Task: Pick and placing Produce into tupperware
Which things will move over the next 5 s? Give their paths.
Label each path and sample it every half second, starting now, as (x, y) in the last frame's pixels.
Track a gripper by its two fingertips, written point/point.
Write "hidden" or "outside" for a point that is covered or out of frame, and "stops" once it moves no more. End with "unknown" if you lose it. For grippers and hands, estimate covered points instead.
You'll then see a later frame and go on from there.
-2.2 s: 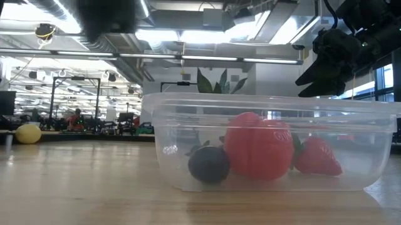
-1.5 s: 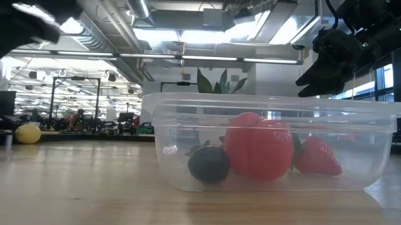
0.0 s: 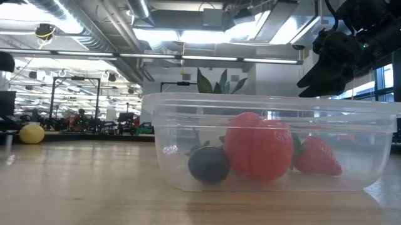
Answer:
small red-yellow peach: hidden hidden hidden hidden hidden (258, 52) (250, 80) (248, 101) (244, 119) (218, 159) (207, 161)
dark purple plum: (209, 164) (209, 164) (209, 164) (209, 164) (209, 164) (209, 164) (209, 164) (209, 164) (207, 164) (199, 163) (196, 163)
robot's left gripper: outside outside outside (27, 85)/(5, 80) outside (267, 52)/(271, 41) (251, 105)/(253, 100) (253, 104)/(255, 98) (252, 106)/(255, 96) (220, 32)/(219, 16) (190, 8)/(193, 1)
robot's right gripper: (298, 85)/(299, 96) (298, 85)/(299, 96) (298, 85)/(299, 96) (296, 81)/(297, 93) (295, 80)/(297, 93) (295, 80)/(298, 93) (296, 81)/(298, 94) (296, 81)/(298, 94) (296, 81)/(298, 94) (295, 80)/(298, 94) (289, 68)/(292, 84)

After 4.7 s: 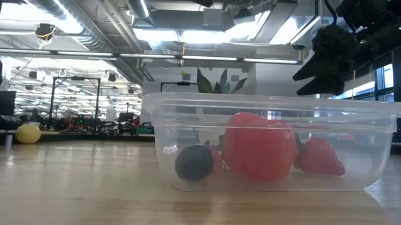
robot's left gripper: (211, 5)/outside (171, 26)/(177, 22) (143, 45)/(158, 43) (100, 56)/(126, 59) (36, 87)/(66, 104) (25, 110)/(59, 126) (16, 111)/(52, 128) (16, 112)/(52, 128) (31, 124)/(65, 135) (21, 121)/(53, 134) (18, 125)/(48, 139)
robot's right gripper: (294, 78)/(297, 92) (288, 66)/(291, 82) (286, 60)/(288, 76) (282, 57)/(285, 72) stops

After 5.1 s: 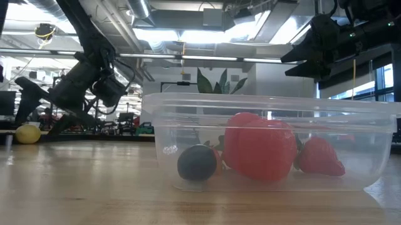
yellow lemon: (28, 134) (28, 134) (31, 134) (33, 134) (80, 122) (171, 63) hidden hidden (222, 108) (216, 122) (209, 136)
small red-yellow peach: (207, 161) (207, 161) (207, 161) (207, 161) (207, 161) (207, 161) (207, 161) (207, 161) (207, 161) (197, 164) (186, 166)
dark purple plum: (197, 163) (197, 163) (197, 163) (197, 163) (197, 163) (197, 163) (197, 163) (197, 163) (197, 163) (210, 164) (224, 164)
large red fruit: (261, 148) (261, 148) (261, 148) (261, 148) (261, 148) (261, 148) (261, 148) (261, 148) (261, 148) (265, 148) (270, 149)
red strawberry: (319, 157) (319, 157) (319, 157) (319, 157) (319, 157) (319, 157) (319, 157) (319, 157) (319, 157) (327, 158) (334, 159)
robot's left gripper: (16, 126)/(45, 141) (16, 129)/(39, 142) (21, 131)/(39, 141) (22, 132)/(38, 141) (65, 126)/(80, 127) (168, 80)/(179, 64) (242, 2)/outside (230, 14)/outside (223, 115)/(231, 105) (224, 117)/(233, 104) (231, 106)/(240, 89)
robot's right gripper: (281, 59)/(285, 72) (281, 59)/(285, 72) (281, 59)/(285, 72) (281, 59)/(285, 72) (281, 59)/(285, 72) (281, 57)/(285, 72) (281, 53)/(284, 70) (282, 56)/(285, 74) (288, 70)/(292, 88) stops

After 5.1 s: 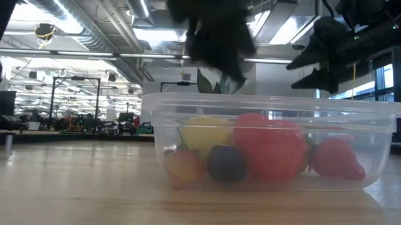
robot's left gripper: (243, 83)/(251, 59) (251, 3)/outside outside outside outside (99, 24)/(108, 20) (91, 43)/(101, 39) (97, 68)/(107, 64) (98, 75)/(108, 71) stops
robot's right gripper: (287, 68)/(291, 86) (284, 1)/(281, 21) outside (277, 12)/(288, 15) (303, 20)/(315, 23) (317, 37)/(329, 42) (318, 56)/(331, 64) (314, 63)/(326, 72) (313, 63)/(325, 73) (312, 74)/(324, 83) (312, 74)/(324, 83)

